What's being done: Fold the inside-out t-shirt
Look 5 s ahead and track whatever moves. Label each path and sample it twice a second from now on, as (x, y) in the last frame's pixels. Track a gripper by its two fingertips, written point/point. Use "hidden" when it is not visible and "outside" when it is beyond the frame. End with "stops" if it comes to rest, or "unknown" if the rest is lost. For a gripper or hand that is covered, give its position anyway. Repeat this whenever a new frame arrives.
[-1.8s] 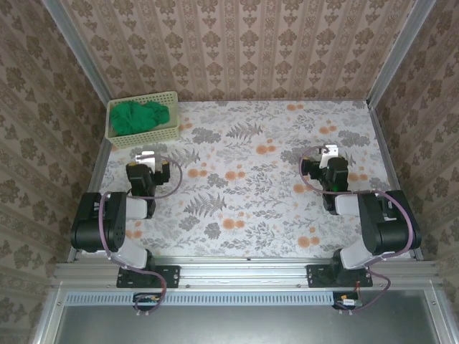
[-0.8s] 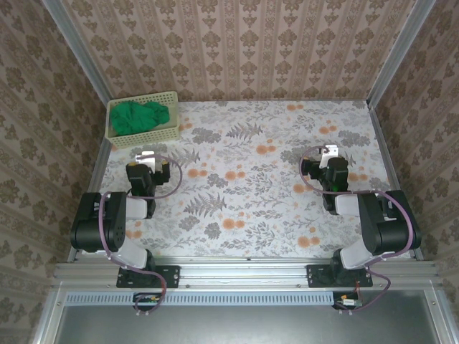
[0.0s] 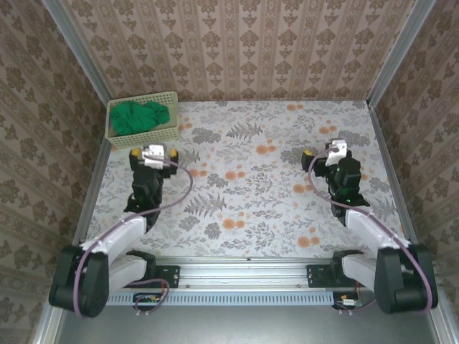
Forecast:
green t-shirt: (137, 118) (137, 118) (138, 118) (138, 118) (139, 102) (139, 86) (146, 80) (179, 114) (211, 147) (237, 174) (236, 173)
robot's left gripper: (141, 149)/(169, 150) (117, 147)/(143, 134) (117, 125)/(138, 111) (122, 127)/(138, 115) (126, 117)/(131, 113) (120, 97)/(121, 96) (142, 55)/(144, 55) (231, 122)/(232, 122) (206, 169)/(226, 167) (213, 192)/(227, 192) (221, 190)/(222, 190)
robot's right gripper: (308, 151)/(334, 148) (322, 134)/(347, 144) (308, 144)/(331, 152) (291, 153)/(315, 157) (289, 156)/(313, 160) (291, 157)/(315, 162) (298, 161)/(323, 167) (298, 167)/(323, 172) (275, 186)/(299, 186) (254, 201)/(272, 198) (253, 193)/(260, 192)

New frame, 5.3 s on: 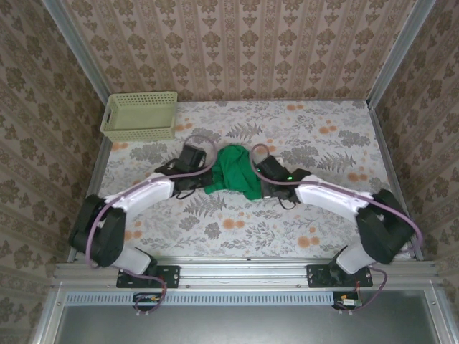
green t-shirt: (234, 171) (235, 180) (244, 186) (250, 190) (246, 186) (248, 186) (248, 185) (248, 184) (248, 184) (248, 184) (254, 179)
robot's left gripper: (209, 178)/(209, 178) (168, 150)/(168, 150) (163, 172)/(171, 169) (218, 182)/(237, 190) (252, 209)/(267, 224) (247, 198)/(247, 198) (203, 164)/(203, 164) (193, 177)/(193, 177) (194, 178)/(194, 178) (193, 177)/(194, 177) (186, 152)/(187, 152)
robot's right gripper: (271, 185)/(272, 185) (315, 152)/(316, 152) (313, 162)/(314, 162) (310, 156)/(311, 156) (311, 154)/(312, 154) (323, 155)/(324, 155) (293, 144)/(294, 144) (292, 157)/(309, 158) (277, 172)/(289, 172) (285, 176)/(286, 176) (310, 141)/(310, 141)

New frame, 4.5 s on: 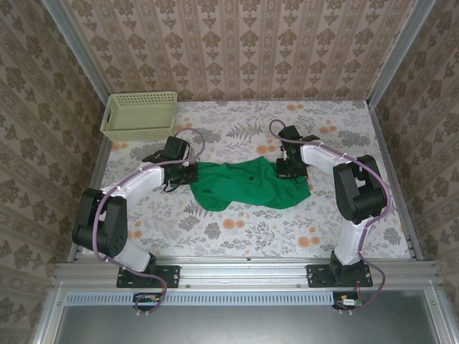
green t-shirt: (248, 184) (254, 179) (260, 173) (260, 177) (253, 195) (248, 209) (248, 207) (248, 204) (250, 196) (254, 167) (261, 168)
robot's left gripper: (193, 177)/(194, 177) (187, 152)/(187, 152) (150, 125)/(150, 125) (183, 125)/(184, 125) (194, 163)/(202, 164) (204, 164)/(215, 165) (203, 178)/(212, 178) (205, 171)/(206, 171) (185, 139)/(185, 139) (162, 120)/(162, 120) (139, 138)/(140, 138)
robot's right gripper: (285, 176)/(286, 176) (309, 142)/(310, 142) (378, 108)/(379, 108) (338, 111)/(339, 111) (305, 143)/(306, 143) (306, 139)/(306, 140) (306, 139)/(306, 140) (305, 140)/(305, 140) (329, 130)/(330, 131) (351, 100)/(352, 100) (388, 115)/(388, 115)

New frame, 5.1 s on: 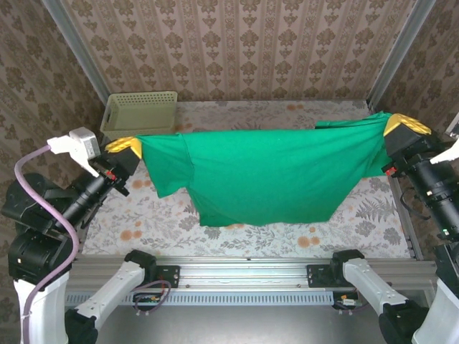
green t-shirt: (263, 169) (258, 175) (253, 169) (252, 163) (252, 163) (252, 163) (253, 163) (253, 162) (253, 168) stops
robot's left gripper: (138, 138)/(139, 138) (174, 92)/(174, 92) (196, 106)/(196, 106) (182, 101)/(198, 99) (180, 148)/(199, 145) (186, 199)/(202, 197) (199, 203)/(204, 203) (203, 191)/(203, 191) (186, 200)/(204, 202) (181, 199)/(201, 199) (182, 200)/(201, 198)
robot's right gripper: (394, 114)/(395, 114) (355, 75)/(355, 75) (302, 100)/(303, 100) (296, 91)/(314, 95) (294, 136)/(315, 139) (296, 206)/(315, 210) (298, 212)/(303, 214) (309, 194)/(310, 194) (301, 198)/(314, 198) (268, 215)/(285, 209) (272, 216)/(275, 214)

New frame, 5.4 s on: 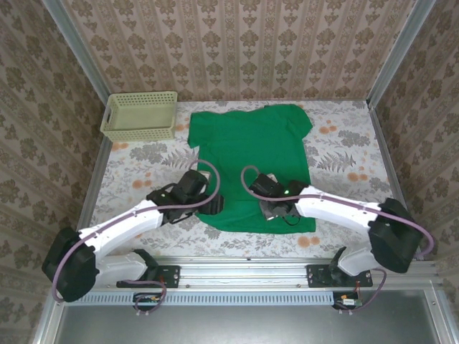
green t-shirt: (253, 168) (253, 168) (254, 167) (255, 166) (257, 165) (257, 163) (257, 160) (260, 156) (254, 158) (247, 161) (239, 165)
robot's left gripper: (200, 199)/(219, 202) (236, 194)/(255, 205) (248, 196)/(256, 201) (251, 184)/(251, 184) (254, 176)/(254, 176) (254, 170)/(254, 170) (255, 163)/(255, 163) (255, 149)/(255, 149) (253, 143)/(254, 143) (268, 139)/(268, 140) (249, 125)/(250, 125)
robot's right gripper: (273, 205)/(273, 205) (272, 195)/(272, 195) (271, 188)/(271, 187) (272, 203)/(280, 201) (252, 219)/(259, 216) (244, 207)/(251, 204) (247, 184)/(258, 181) (246, 158)/(261, 158) (246, 157)/(265, 159) (239, 157)/(260, 159) (250, 161)/(253, 161)

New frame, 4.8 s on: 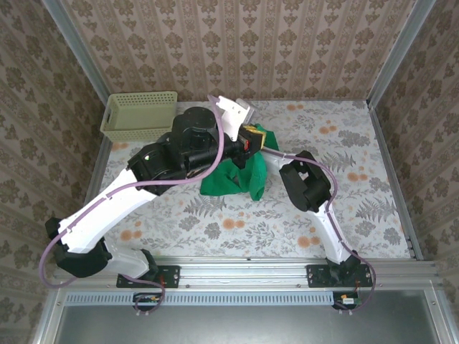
green t-shirt: (242, 163) (235, 167) (232, 181) (237, 196) (238, 201) (235, 197) (239, 202) (244, 203) (257, 200) (278, 196) (284, 197)
robot's left gripper: (263, 135)/(264, 135) (204, 111)/(205, 111) (177, 141)/(177, 141) (199, 168)/(202, 168) (222, 181)/(236, 185) (228, 167)/(228, 167) (218, 174)/(220, 174) (214, 188)/(231, 189) (204, 189)/(204, 189) (205, 166)/(211, 165) (258, 185)/(270, 185)
robot's right gripper: (243, 158)/(256, 158) (253, 172)/(253, 172) (246, 182)/(246, 182) (245, 187)/(245, 187) (241, 192)/(242, 192) (238, 197)/(238, 197) (242, 183)/(242, 182) (255, 181)/(255, 181) (270, 155)/(271, 155) (282, 185)/(283, 185) (298, 210)/(299, 210)

